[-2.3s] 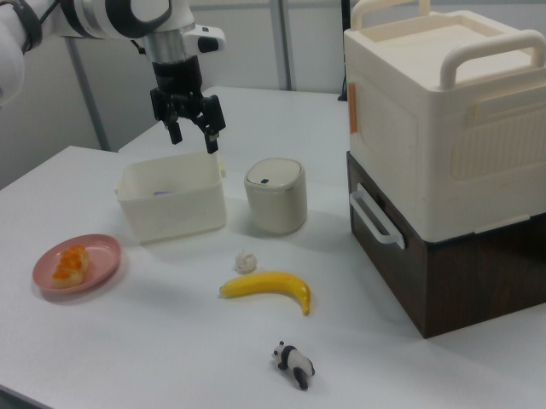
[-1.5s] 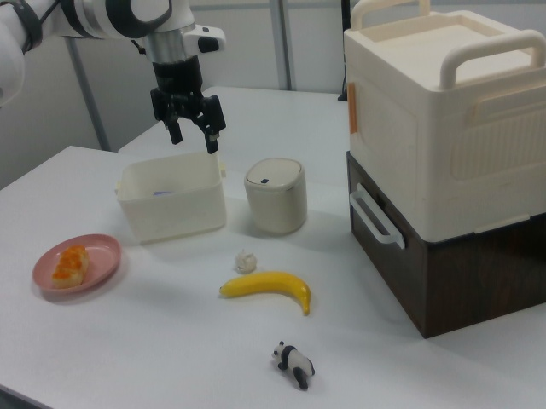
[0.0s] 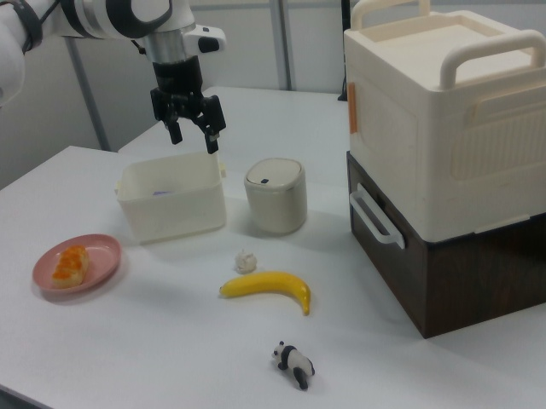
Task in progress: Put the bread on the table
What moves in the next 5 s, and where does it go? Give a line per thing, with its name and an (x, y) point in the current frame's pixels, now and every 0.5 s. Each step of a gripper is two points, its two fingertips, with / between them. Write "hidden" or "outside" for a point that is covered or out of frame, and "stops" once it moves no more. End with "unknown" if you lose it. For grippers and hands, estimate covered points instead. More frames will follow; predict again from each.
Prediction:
golden bread loaf: (71, 267) (71, 267) (71, 267) (71, 267) (71, 267) (71, 267) (71, 267) (71, 267) (72, 267) (76, 255) (83, 236)
gripper: (214, 152)/(181, 144) (210, 153)/(175, 147) (186, 178)/(149, 178) (165, 193)/(128, 197) (131, 219)/(94, 227) (99, 237)/(62, 243) (73, 244)/(35, 249) (79, 262)/(40, 266) (94, 264)/(57, 269) (86, 268)/(74, 270) (81, 245)/(76, 245)

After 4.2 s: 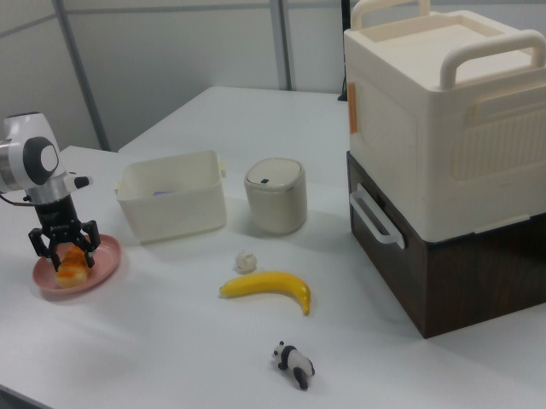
golden bread loaf: (73, 267) (79, 248) (85, 229) (110, 231) (150, 251) (187, 269) stops
gripper: (94, 265)/(62, 270) (84, 265)/(78, 266) (79, 232)/(74, 233) (132, 219)/(126, 220) (182, 253)/(177, 254) (197, 269)/(185, 271) (210, 258)/(173, 265) (215, 230)/(174, 237) (218, 181)/(176, 181) (231, 157)/(193, 152) (227, 162)/(192, 154)

